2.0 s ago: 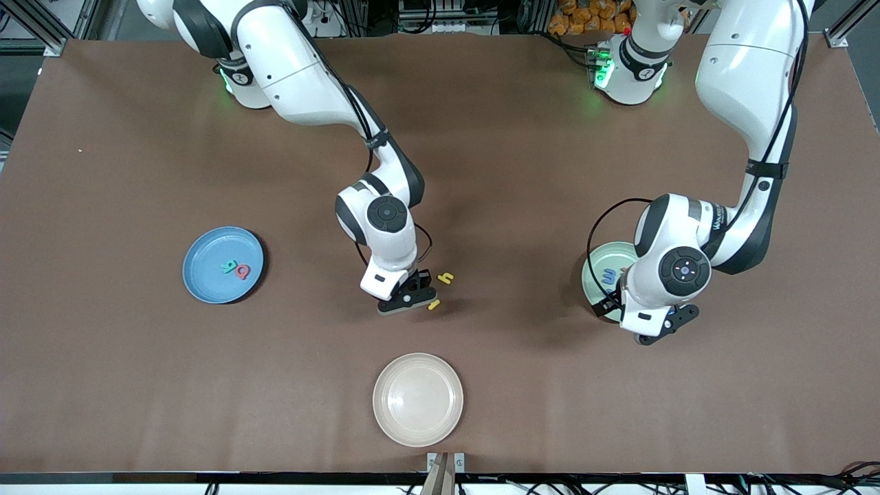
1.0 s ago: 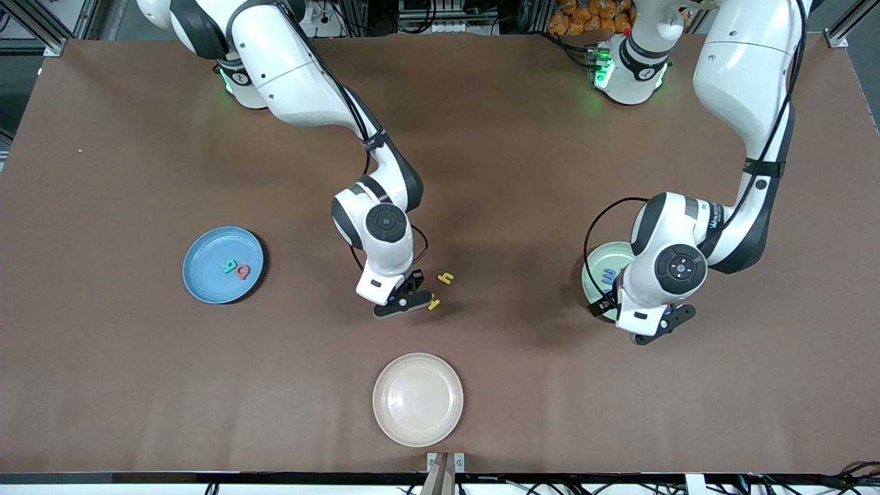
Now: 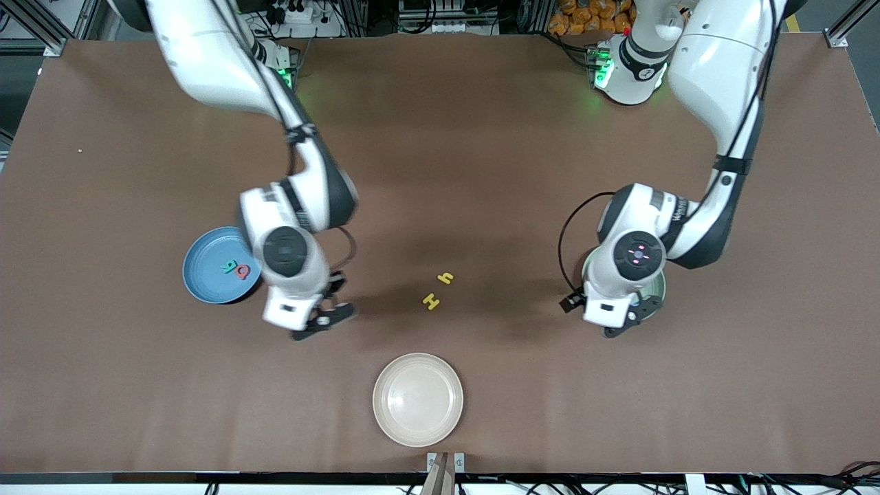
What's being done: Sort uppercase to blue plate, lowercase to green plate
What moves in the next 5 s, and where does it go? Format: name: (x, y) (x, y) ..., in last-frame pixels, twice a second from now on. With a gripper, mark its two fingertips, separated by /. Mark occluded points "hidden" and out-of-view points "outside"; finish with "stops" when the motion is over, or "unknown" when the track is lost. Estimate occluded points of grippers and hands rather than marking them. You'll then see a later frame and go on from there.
robot's left gripper: (571, 303)/(603, 282) (529, 299)/(558, 275) (474, 288)/(497, 260) (457, 289)/(474, 259) (444, 288)/(461, 259) (441, 288)/(458, 259) (440, 287)/(457, 259) (442, 278)/(449, 267) (445, 278)/(450, 269) (482, 285)/(487, 276) (545, 286)/(551, 278)
robot's right gripper: (306, 303)/(322, 295) (223, 287)/(238, 279) (213, 277)/(227, 270) (206, 277)/(228, 266) (209, 270)/(235, 259) (216, 268)/(245, 261) (203, 265)/(233, 258) (203, 265)/(232, 258) (216, 264)/(244, 260) (257, 261)/(286, 264) (304, 270)/(331, 277)

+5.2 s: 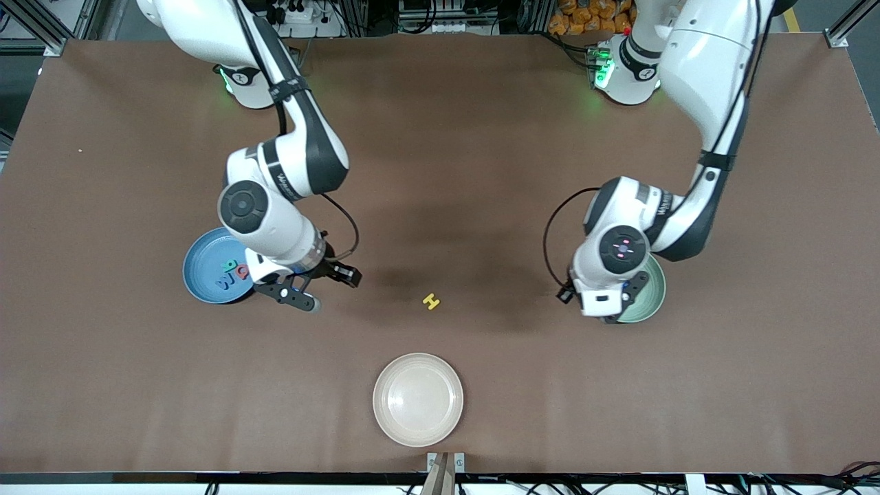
robot's left gripper: (568, 286)/(574, 278) (610, 285)/(617, 277) (631, 286)/(639, 278) (644, 304)/(667, 276) (647, 317)/(672, 288) stops
robot's right gripper: (325, 272)/(352, 282) (350, 276)/(373, 293) (394, 281)/(414, 299) (410, 284)/(430, 300) (417, 286)/(436, 303) (418, 288)/(437, 304) (420, 289)/(439, 305) stops

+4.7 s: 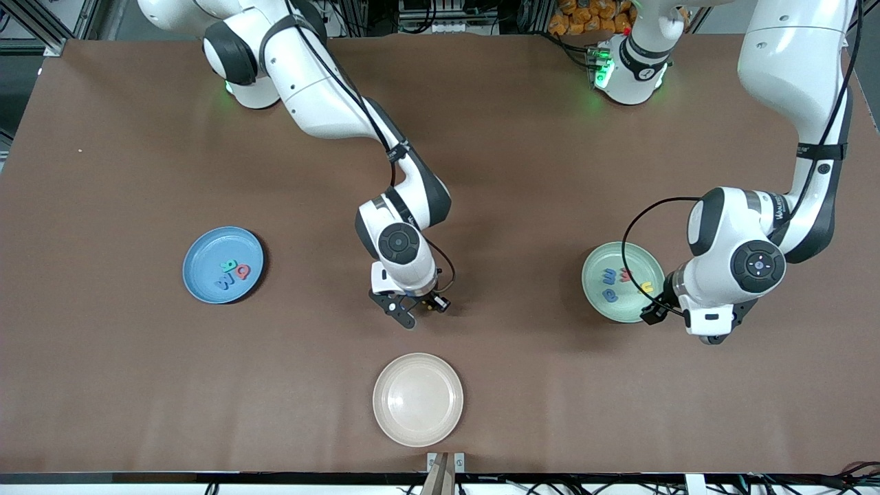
robot's left gripper: (647, 312)/(673, 282) (649, 312)/(675, 283) (646, 312)/(672, 283) (645, 312)/(671, 282) (647, 312)/(673, 283) (648, 312)/(673, 283) (651, 312)/(677, 283) (652, 312)/(678, 283) (651, 312)/(677, 283) (662, 312)/(689, 284) (667, 309)/(698, 286)
robot's right gripper: (422, 295)/(435, 305) (422, 295)/(434, 305) (422, 295)/(434, 305) (423, 296)/(433, 303) (421, 295)/(431, 302) (410, 287)/(421, 293) (365, 282)/(378, 286) (279, 288)/(294, 289) (222, 287)/(237, 287) (215, 285)/(228, 284) (214, 272)/(226, 270)

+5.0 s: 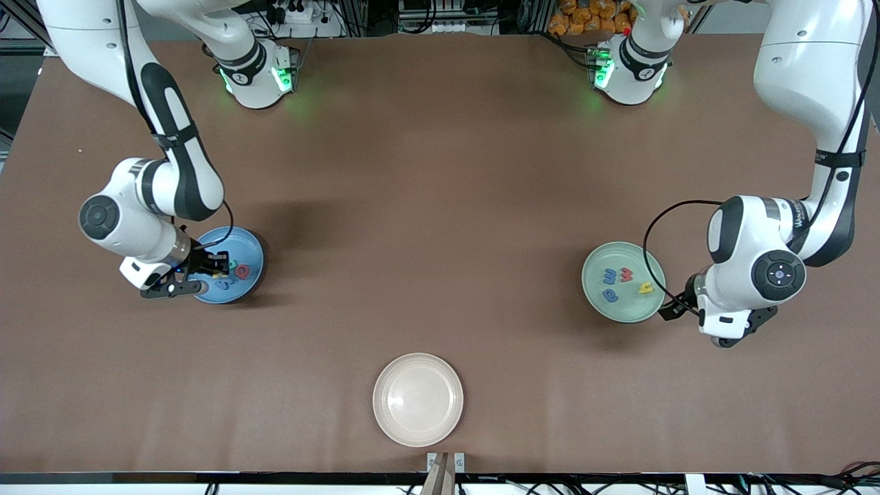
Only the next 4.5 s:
robot's left gripper: (667, 309)/(698, 286) (677, 322)/(714, 301) (663, 284)/(710, 269) (690, 214)/(745, 212) (699, 187)/(756, 186) (703, 187)/(760, 186) (702, 194)/(758, 192) stops
robot's right gripper: (214, 272)/(226, 270) (217, 269)/(229, 267) (216, 268)/(230, 266) (202, 266)/(225, 262) (132, 265)/(165, 261) (86, 228)/(126, 224) (41, 148)/(87, 143) (45, 141)/(91, 136) (67, 166)/(110, 161) (72, 170)/(115, 165)

